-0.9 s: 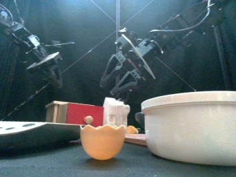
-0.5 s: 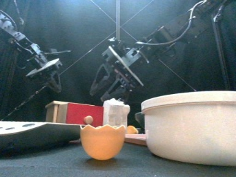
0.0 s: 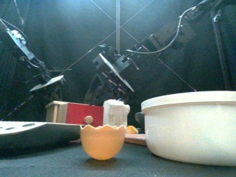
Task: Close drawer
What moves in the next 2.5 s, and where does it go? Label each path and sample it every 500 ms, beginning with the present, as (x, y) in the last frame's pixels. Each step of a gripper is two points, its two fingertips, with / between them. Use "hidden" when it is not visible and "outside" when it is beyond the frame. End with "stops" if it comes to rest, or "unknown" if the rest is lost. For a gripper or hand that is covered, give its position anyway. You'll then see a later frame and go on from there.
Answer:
red drawer with wooden knob: (81, 115) (79, 115) (77, 115) (75, 115) (73, 115) (72, 115)
left gripper: (60, 105)/(53, 103) (62, 108)/(55, 106) (63, 111)/(56, 109) (64, 112)/(57, 111) stops
right gripper: (86, 103)/(92, 106) (82, 105)/(87, 107) (78, 106)/(81, 108) (74, 107)/(75, 109) (70, 107)/(72, 109) (67, 107)/(69, 108)

